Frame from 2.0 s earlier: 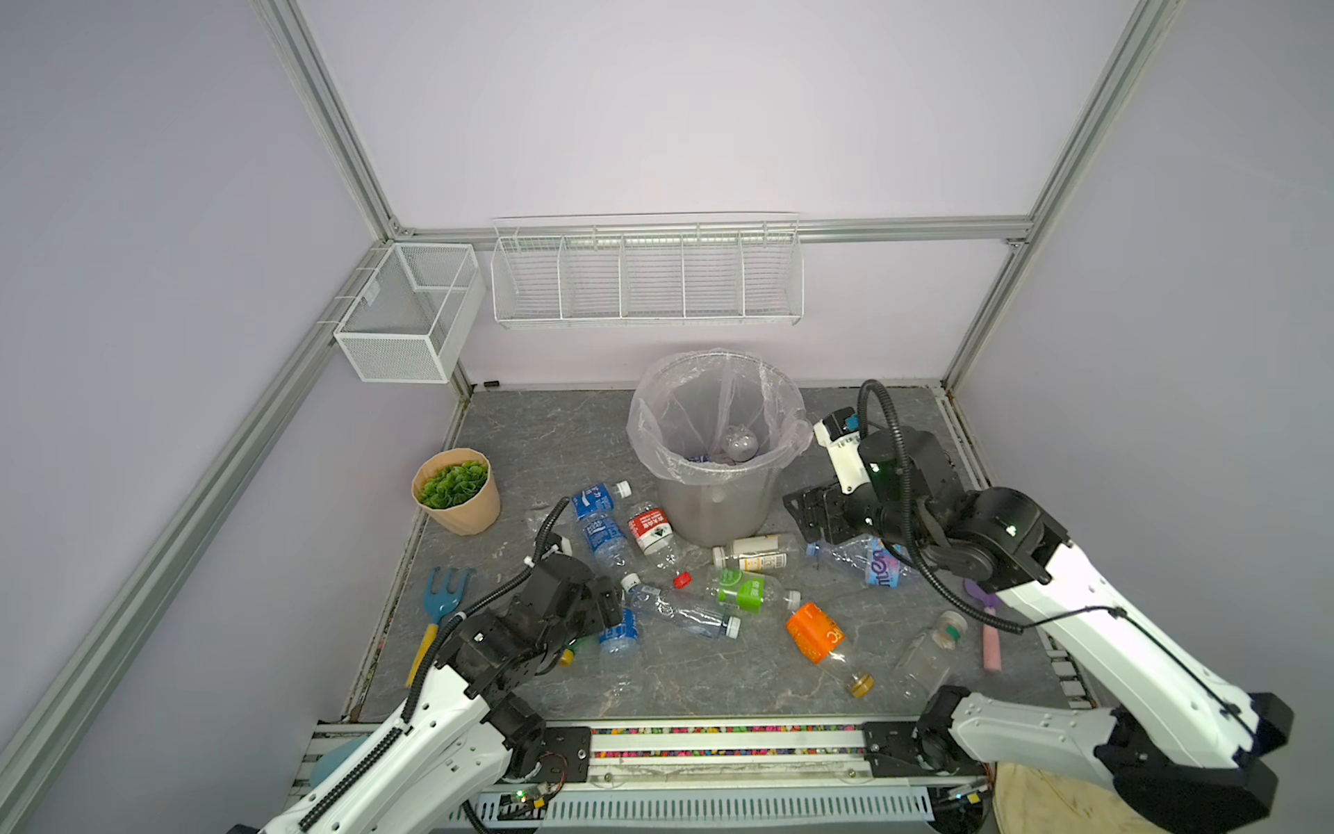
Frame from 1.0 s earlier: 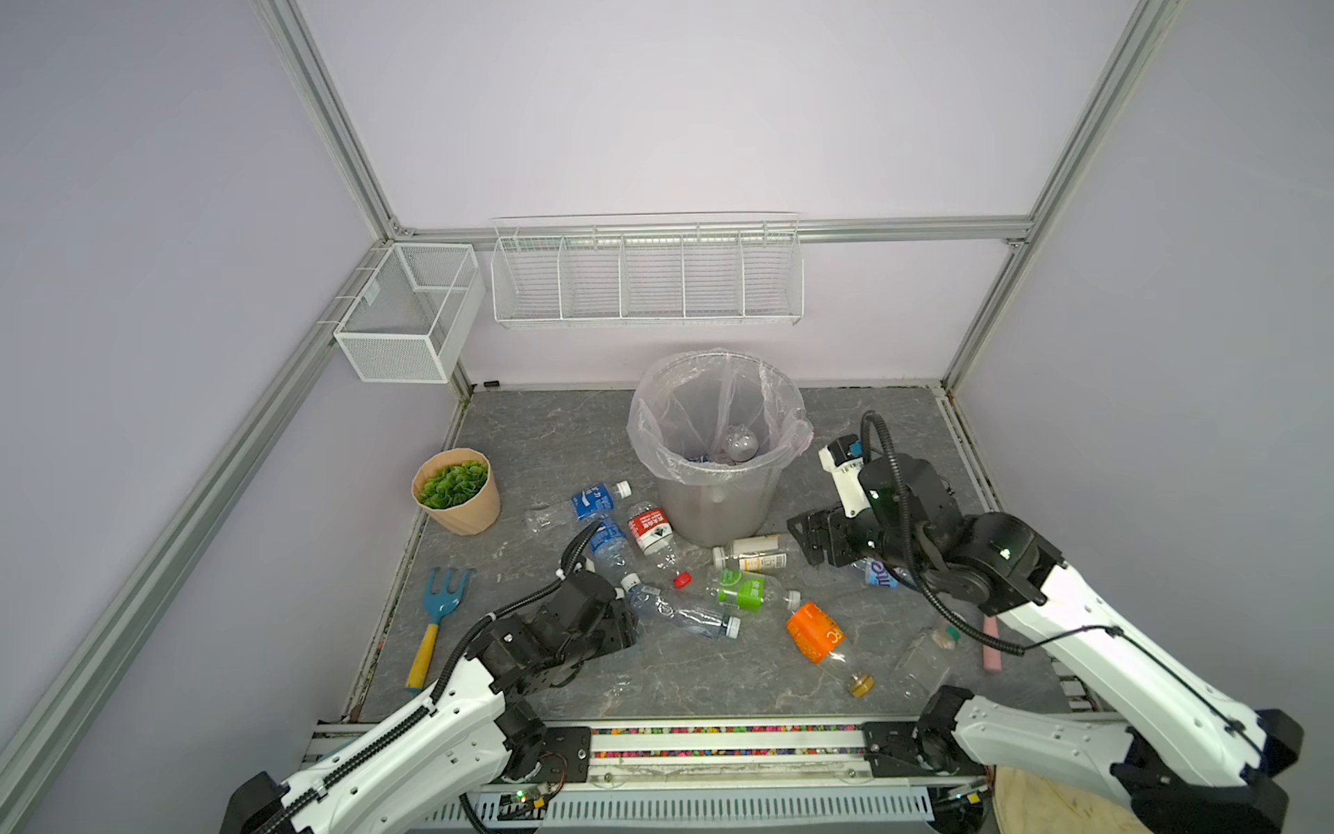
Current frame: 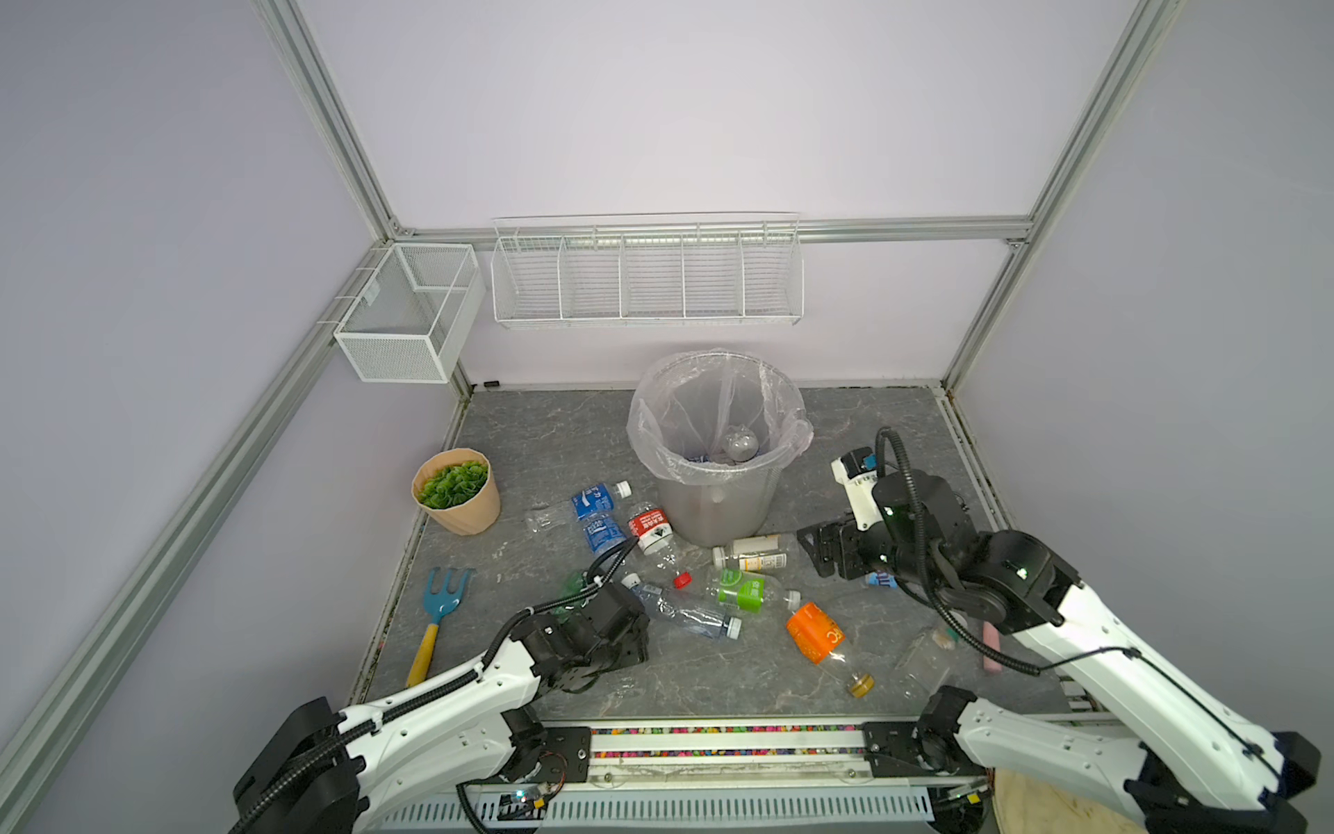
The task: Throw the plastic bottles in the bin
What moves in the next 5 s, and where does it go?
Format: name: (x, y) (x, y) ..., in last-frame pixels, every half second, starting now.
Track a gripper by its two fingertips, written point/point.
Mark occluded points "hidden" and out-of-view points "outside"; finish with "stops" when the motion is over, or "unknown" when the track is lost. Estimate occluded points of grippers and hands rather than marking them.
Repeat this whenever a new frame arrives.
blue-label bottle with white cap: hidden (619, 617) (608, 542) (598, 494) (633, 439) (680, 379) (740, 440) stops
left gripper: (640, 621)/(642, 659) (632, 605)/(630, 640) (617, 542)/(617, 585) (613, 476)/(606, 544) (659, 404)/(654, 468) (717, 329)/(717, 384) (644, 430)/(630, 500) (625, 517)/(630, 555) (610, 548)/(612, 581) (604, 550)/(600, 598) (590, 565)/(590, 609)
right gripper: (798, 534)/(819, 575) (803, 538)/(825, 580) (812, 553)/(835, 596) (815, 565)/(838, 607) (816, 565)/(839, 607) (817, 563)/(840, 605) (830, 573)/(853, 615) (817, 586)/(834, 621) (798, 595)/(813, 634) (786, 600)/(798, 640) (777, 615)/(790, 653)

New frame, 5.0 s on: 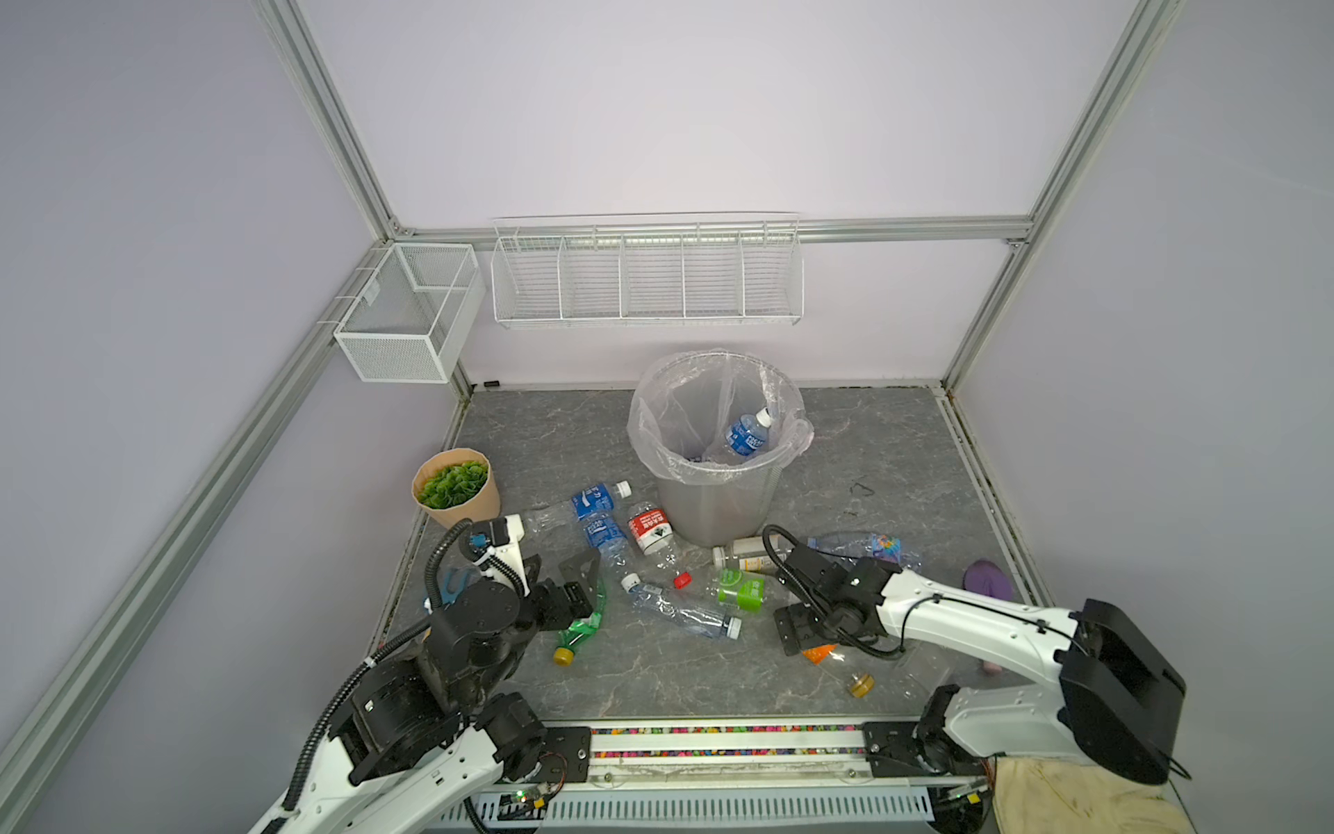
orange-label bottle: (827, 648) (817, 661) (825, 630) (878, 573) (888, 507) (865, 459) (834, 411) (725, 402) (706, 426) (696, 438) (696, 438)
left gripper: (590, 565)/(590, 609) (586, 567)/(584, 613) (586, 567)/(586, 613) (600, 559)/(596, 609) (611, 557)/(604, 607) (611, 557)/(604, 607) (609, 559)/(602, 609) (607, 561)/(600, 611) (604, 562)/(598, 612) (610, 563)/(603, 613) (619, 565)/(613, 613)
right gripper: (777, 615)/(790, 653) (792, 625)/(819, 648) (809, 592)/(832, 632) (867, 538)/(900, 596) (881, 479)/(912, 544) (857, 432)/(884, 500) (823, 382)/(848, 452) (711, 313)/(730, 367) (761, 371)/(781, 427) (816, 427)/(831, 479) (873, 488)/(869, 530)

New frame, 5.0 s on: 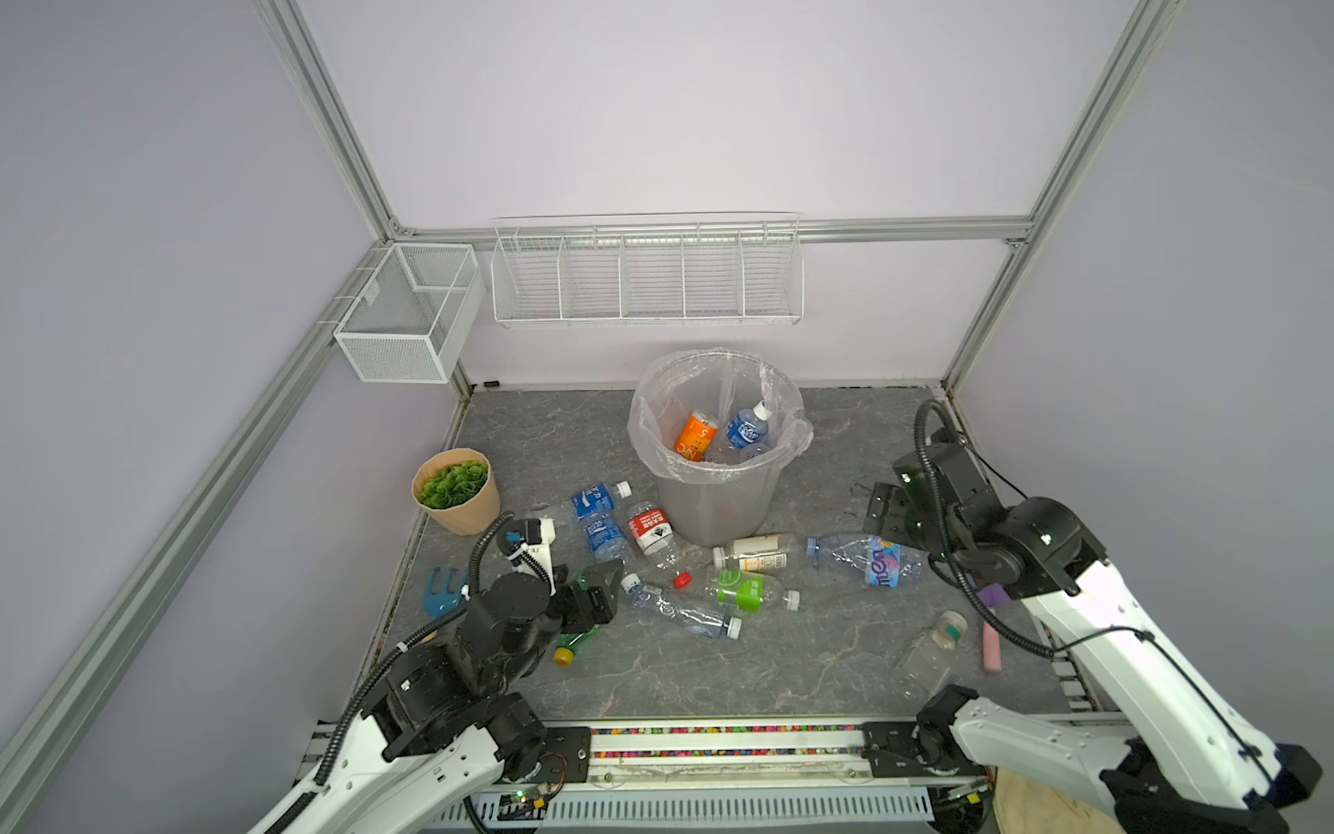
clear bottle with green neck band: (932, 653) (932, 653) (932, 653) (921, 646) (900, 628) (892, 610) (892, 593) (892, 575) (878, 542) (873, 521) (868, 489)
colorful-label bottle with blue cap: (865, 557) (865, 557) (865, 557) (865, 557) (857, 546) (846, 530) stops
right gripper: (873, 488)/(869, 530) (890, 550)/(894, 592) (884, 607)/(932, 648) (870, 615)/(930, 660) (860, 614)/(923, 661) (859, 599)/(911, 647) (865, 590)/(906, 632) (871, 582)/(900, 617) (863, 551)/(890, 595) (859, 533)/(893, 583) (853, 504)/(891, 556)

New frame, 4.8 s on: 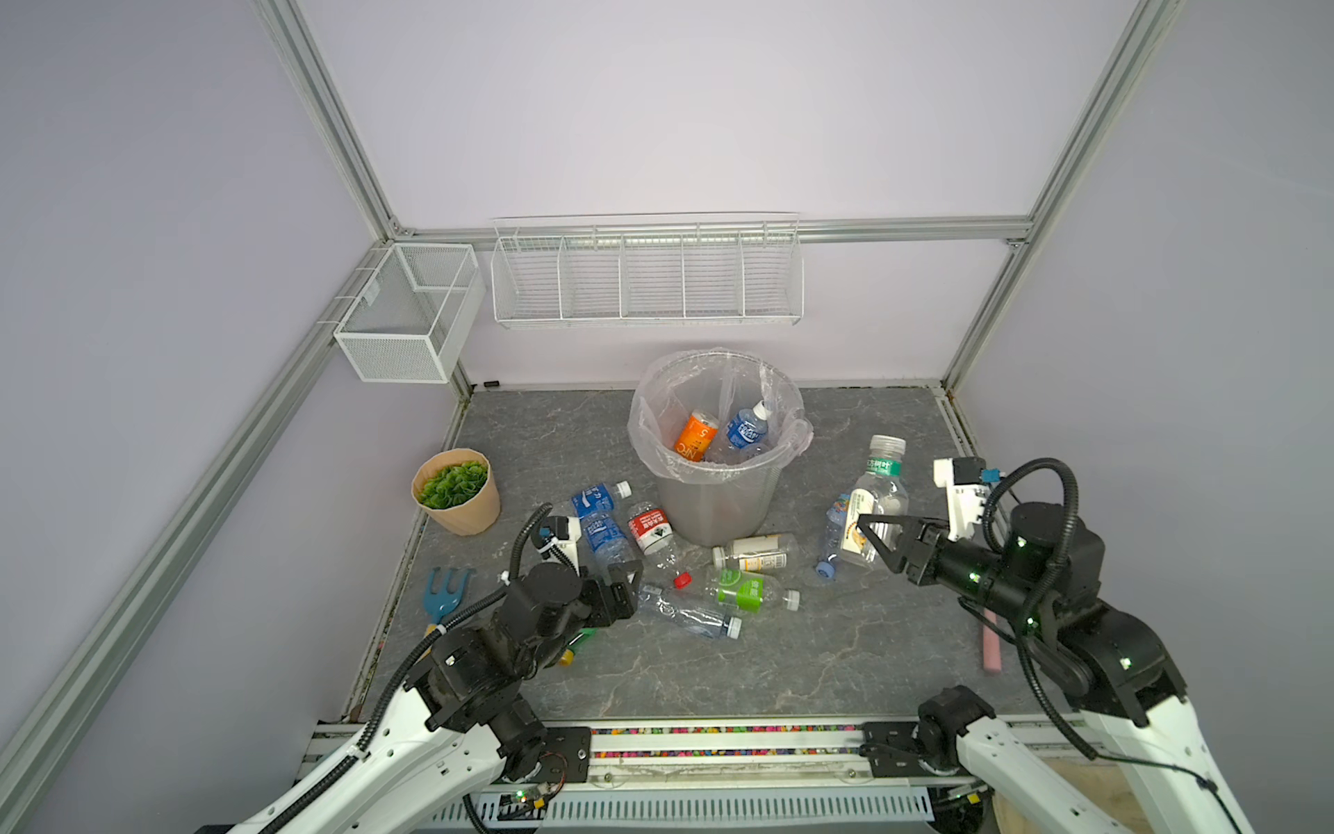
clear bottle with green neck band: (873, 505) (861, 465) (848, 425) (794, 384) (726, 405) (705, 447) stops
left gripper: (636, 565)/(632, 613) (641, 569)/(636, 616) (646, 573)/(640, 619) (643, 574)/(637, 620) (638, 574)/(631, 621) (645, 577)/(638, 621) (662, 583)/(659, 623) (680, 582)/(675, 617) (693, 584)/(678, 616) (701, 590)/(676, 622) (693, 589)/(666, 621)
right gripper: (859, 519)/(896, 571) (845, 482)/(883, 534) (832, 444)/(869, 496) (778, 399)/(811, 443) (761, 392)/(787, 433) (790, 425)/(813, 469) (813, 440)/(830, 485) (836, 445)/(849, 492) (851, 450)/(862, 496) (862, 455)/(872, 500) (870, 465)/(879, 508)

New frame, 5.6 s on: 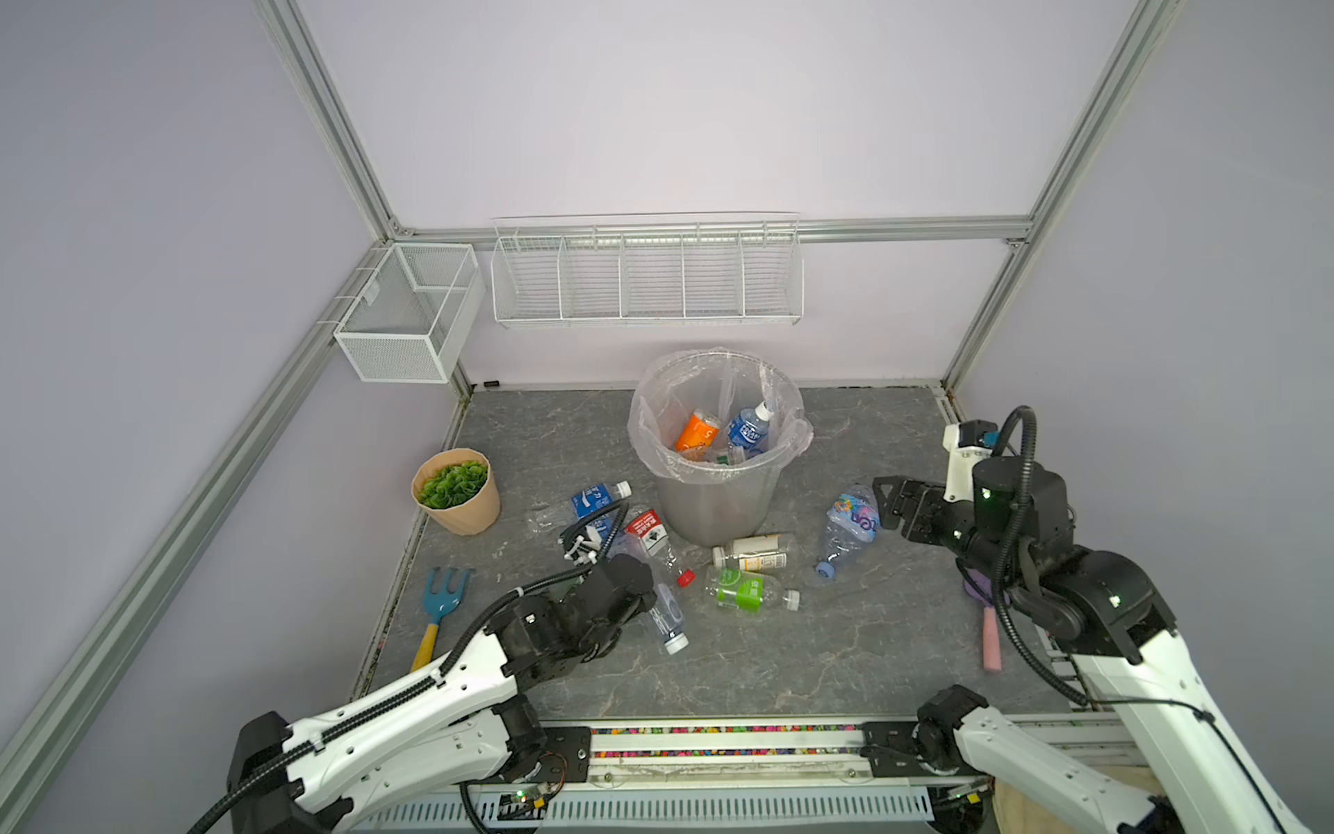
clear unlabeled bottle with white cap: (654, 594) (596, 529) (581, 465) (599, 421) (648, 382) (703, 425) (711, 447) stops
left gripper: (654, 573)/(640, 609) (597, 511)/(593, 575) (585, 448)/(586, 526) (606, 406)/(606, 490) (656, 366)/(655, 453) (729, 373)/(726, 433) (710, 399)/(703, 459) (662, 455)/(655, 512) (626, 526)/(624, 571) (615, 556)/(611, 603) (616, 562)/(610, 610)
right gripper: (873, 482)/(884, 525) (864, 517)/(872, 559) (853, 552)/(863, 588) (849, 572)/(859, 605) (851, 577)/(863, 610) (859, 579)/(871, 614) (861, 578)/(872, 614) (859, 569)/(866, 603) (851, 516)/(849, 553) (847, 486)/(840, 522) (839, 490)/(848, 523)

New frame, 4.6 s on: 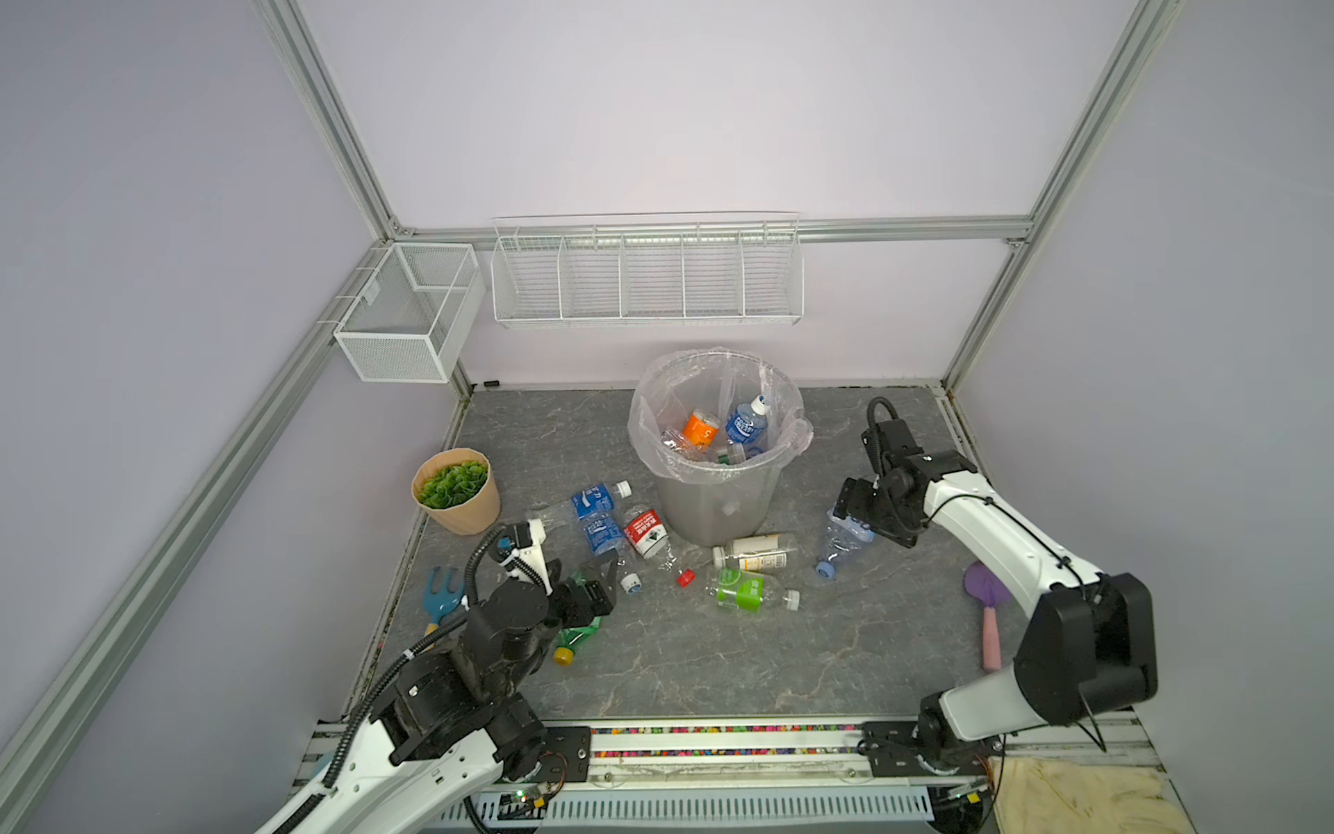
colorful-label bottle with blue cap: (846, 530) (846, 530) (846, 530) (849, 531) (852, 533) (857, 519) (874, 503) (920, 505) (959, 504) (919, 457) (835, 394)
left gripper: (615, 561)/(609, 609) (617, 563)/(611, 611) (619, 565)/(612, 613) (621, 564)/(614, 613) (623, 563)/(615, 613) (625, 562)/(618, 612) (627, 561)/(621, 611) (632, 559)/(625, 610) (642, 563)/(634, 611) (651, 578)/(645, 620) (645, 581)/(637, 624)
right gripper: (846, 482)/(838, 517) (836, 493)/(852, 526) (825, 504)/(866, 534) (829, 513)/(873, 543) (836, 522)/(879, 553) (838, 513)/(869, 541) (847, 499)/(869, 534) (883, 502)/(908, 555) (919, 500)/(944, 566) (884, 455)/(912, 514) (803, 395)/(831, 445)

